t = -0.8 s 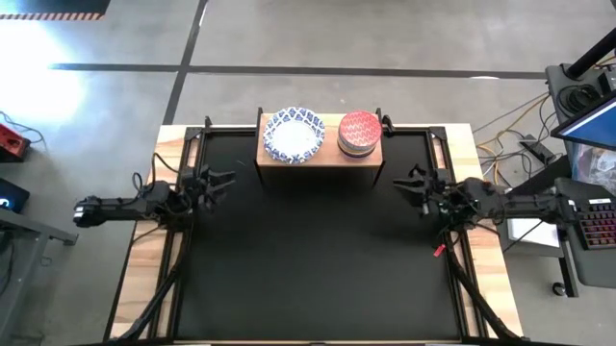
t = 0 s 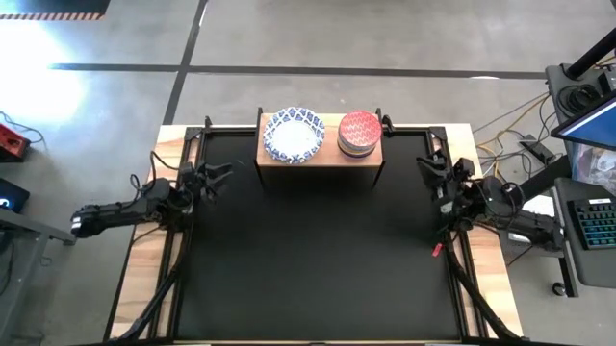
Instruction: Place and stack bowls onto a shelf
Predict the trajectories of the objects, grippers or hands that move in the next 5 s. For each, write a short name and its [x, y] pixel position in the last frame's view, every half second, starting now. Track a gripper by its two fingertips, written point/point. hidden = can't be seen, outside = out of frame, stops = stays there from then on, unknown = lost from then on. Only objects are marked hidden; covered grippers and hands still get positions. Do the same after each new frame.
left gripper: [231, 164]/[233, 172] [218, 147]/[222, 153] [211, 139]/[216, 144] stops
right gripper: [417, 162]/[417, 158] [424, 137]/[428, 133] [430, 135]/[434, 131] stops

